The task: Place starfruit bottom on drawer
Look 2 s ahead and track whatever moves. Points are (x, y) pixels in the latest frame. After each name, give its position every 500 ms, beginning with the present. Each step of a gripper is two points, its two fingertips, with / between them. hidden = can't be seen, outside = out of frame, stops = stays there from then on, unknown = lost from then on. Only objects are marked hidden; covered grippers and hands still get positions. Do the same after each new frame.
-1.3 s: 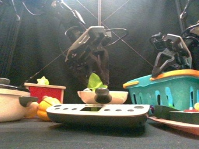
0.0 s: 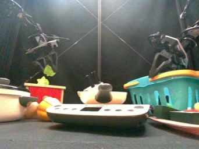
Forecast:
green starfruit bottom half: (49, 71) (51, 75) (52, 78) (52, 79) (51, 81)
yellow-green starfruit piece: (43, 81) (43, 82) (43, 82) (42, 82) (37, 81)
left gripper: (43, 72)/(56, 72) (45, 77)/(58, 76) (46, 79)/(59, 78) (46, 80)/(59, 79) (45, 80)/(59, 80)

